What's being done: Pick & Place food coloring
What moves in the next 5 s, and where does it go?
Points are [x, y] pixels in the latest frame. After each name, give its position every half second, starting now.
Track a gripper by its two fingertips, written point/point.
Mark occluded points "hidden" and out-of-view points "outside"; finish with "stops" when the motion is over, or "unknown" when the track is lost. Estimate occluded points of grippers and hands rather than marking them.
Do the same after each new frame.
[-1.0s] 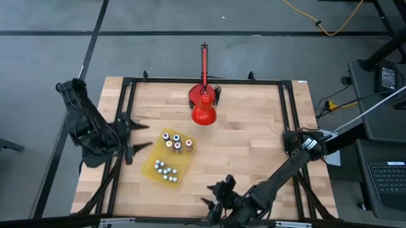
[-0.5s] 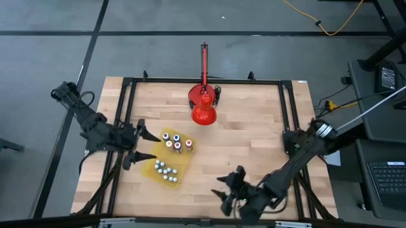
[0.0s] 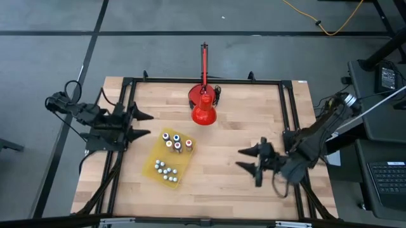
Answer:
robot's left gripper: [155, 119]/[152, 132] [153, 111]/[153, 121] [158, 116]/[158, 126] [159, 114]/[159, 124] [159, 114]/[160, 124] [157, 106]/[160, 116] [159, 107]/[162, 118] stops
robot's right gripper: [234, 165]/[237, 154] [250, 143]/[251, 135] [253, 139]/[254, 131] [254, 131]/[255, 123] [253, 128]/[255, 120] [252, 125]/[255, 117] [252, 126]/[254, 118] [250, 122]/[254, 116] stops

